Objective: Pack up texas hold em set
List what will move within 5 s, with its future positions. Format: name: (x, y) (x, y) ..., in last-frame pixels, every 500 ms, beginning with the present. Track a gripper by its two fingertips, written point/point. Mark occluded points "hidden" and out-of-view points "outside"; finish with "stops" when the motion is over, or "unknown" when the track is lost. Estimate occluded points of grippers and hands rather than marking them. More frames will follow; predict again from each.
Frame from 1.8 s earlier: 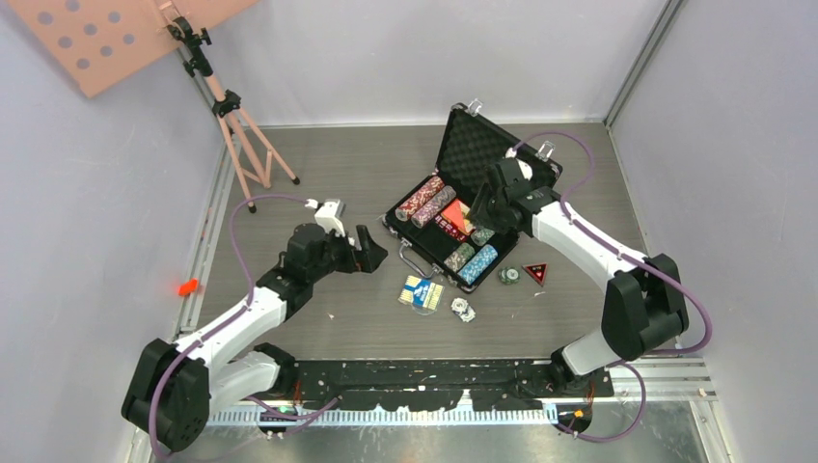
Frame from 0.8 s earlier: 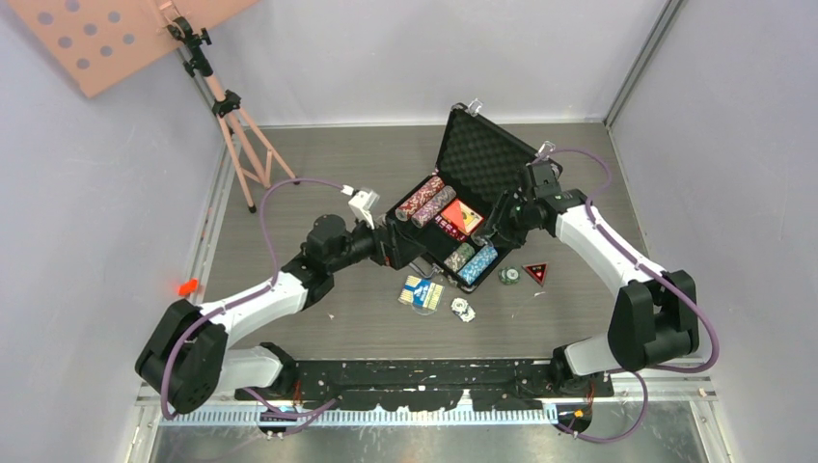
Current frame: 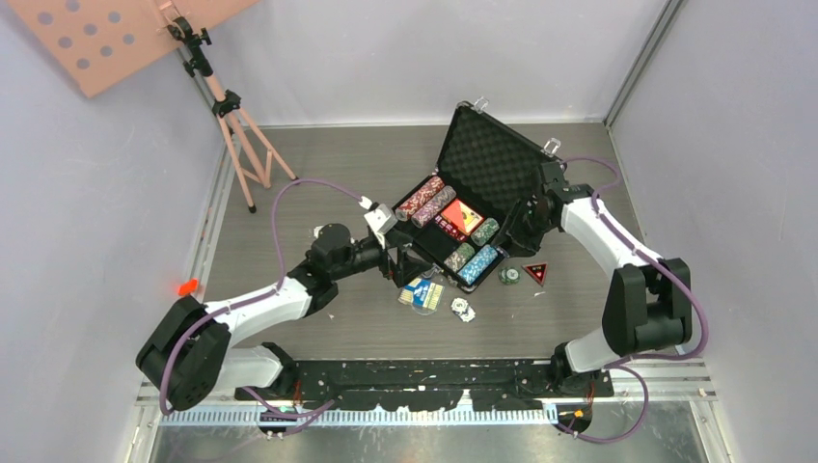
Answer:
robot's left gripper: (412, 240)/(430, 264) (410, 244)/(428, 270) (409, 245)/(427, 270) (406, 247)/(425, 273) (398, 247)/(419, 273) stops
robot's right gripper: (494, 246)/(508, 255) (495, 241)/(508, 251) (491, 235)/(510, 250) (493, 232)/(511, 244) (489, 241)/(518, 248) (474, 238)/(507, 244) (470, 232)/(502, 238) (472, 223)/(503, 231) (471, 223)/(500, 233) (467, 230)/(497, 242) (490, 229)/(510, 236)

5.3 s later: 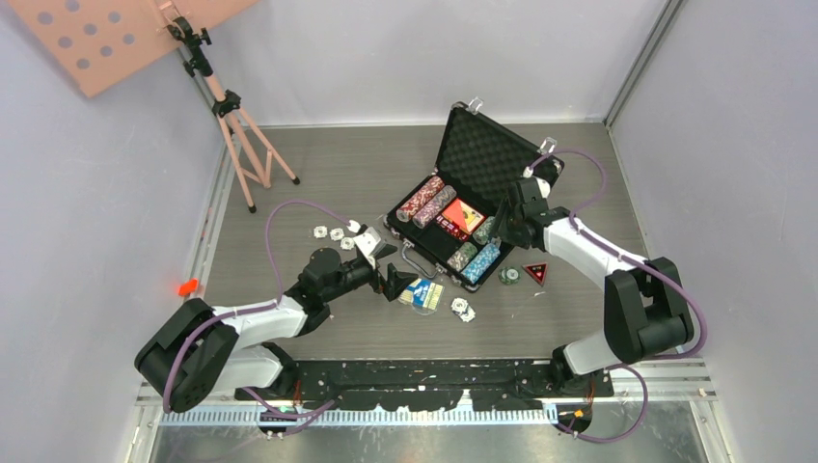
robot's right gripper: (493, 233)/(510, 239) (490, 237)/(506, 243) (485, 230)/(506, 239) (484, 228)/(498, 235) (488, 232)/(505, 241) (485, 234)/(508, 245) (491, 239)/(509, 247) (490, 239)/(505, 245) (494, 239)/(503, 242) (500, 238)/(505, 239) (512, 250)/(518, 252)

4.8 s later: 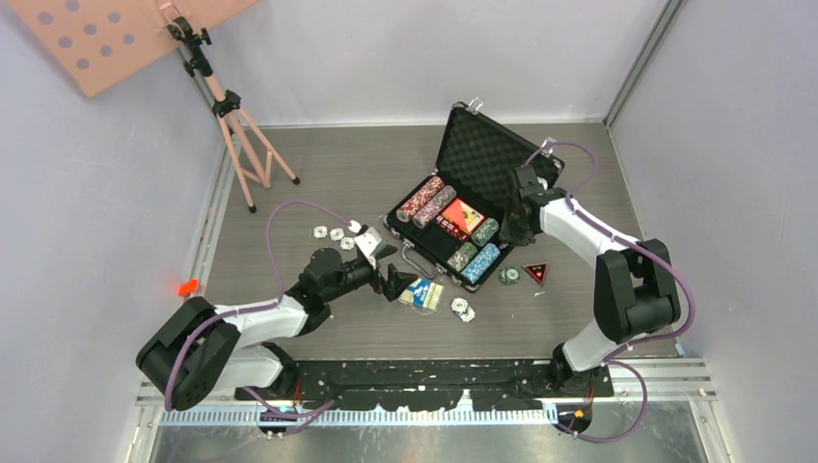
robot's right gripper: (506, 242)/(512, 243) (509, 249)/(519, 252) (507, 243)/(521, 249) (507, 244)/(514, 247) (504, 239)/(512, 242) (504, 239)/(512, 241) (502, 242)/(509, 244) (500, 241)/(505, 242) (487, 232)/(495, 235) (489, 236)/(503, 239) (488, 241)/(506, 243)

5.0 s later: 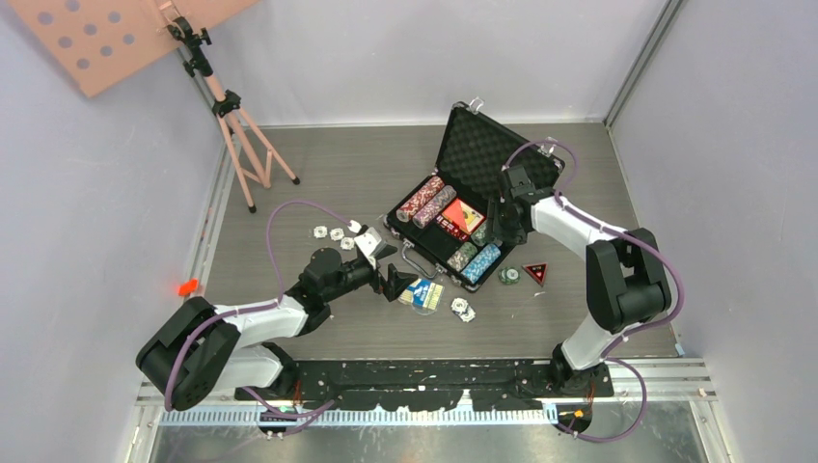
robot's right gripper: (488, 241)/(505, 243) (492, 240)/(498, 241) (496, 236)/(503, 237) (504, 236)/(511, 238) (503, 239)/(508, 239) (503, 237)/(506, 236) (507, 235)/(522, 232) (506, 230)/(515, 228) (505, 238)/(505, 238) (504, 243)/(504, 243) (510, 238)/(510, 238)

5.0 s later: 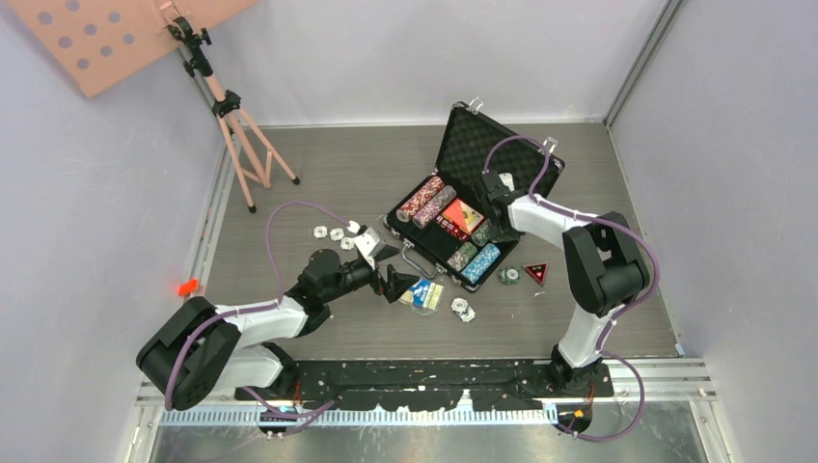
robot's left gripper: (400, 250)/(419, 276) (400, 250)/(419, 276) (387, 243)/(413, 264) (366, 244)/(397, 257) (418, 249)/(446, 276) (443, 285)/(468, 315) (449, 292)/(473, 322) (454, 297)/(477, 326) (455, 299)/(474, 322) stops
robot's right gripper: (510, 238)/(510, 238) (501, 234)/(514, 233) (505, 248)/(543, 256) (518, 258)/(554, 275) (528, 251)/(565, 271) (557, 238)/(596, 261) (562, 238)/(601, 261) (559, 238)/(598, 260) stops

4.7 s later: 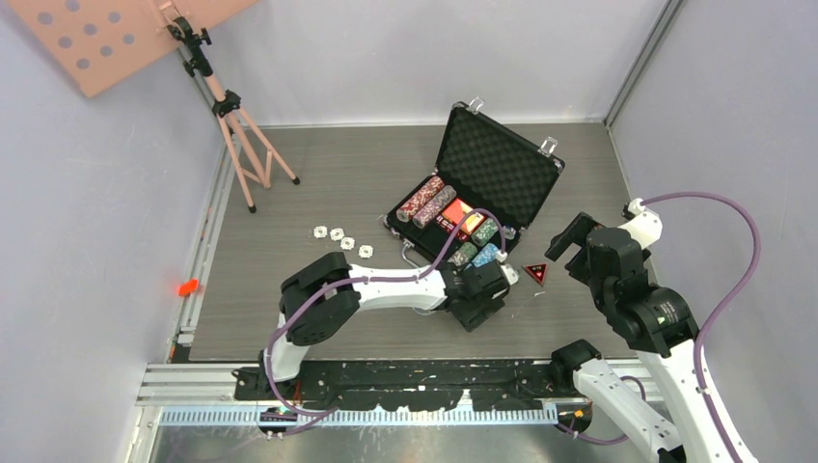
robot's left gripper: (458, 302)/(472, 321) (455, 299)/(473, 323) (457, 300)/(478, 326) (460, 304)/(472, 319) (459, 306)/(469, 317) (453, 302)/(462, 315) (446, 278)/(453, 293) (445, 289)/(449, 304) (451, 286)/(454, 302) (458, 284)/(460, 300) (462, 273)/(468, 303)
robot's right gripper: (554, 239)/(592, 261) (553, 240)/(591, 262) (552, 240)/(590, 262) (552, 241)/(590, 262) (541, 249)/(577, 271) (533, 263)/(566, 283) (489, 279)/(501, 288) (470, 272)/(477, 281) (463, 280)/(471, 289) (457, 286)/(464, 293) (462, 286)/(463, 287)

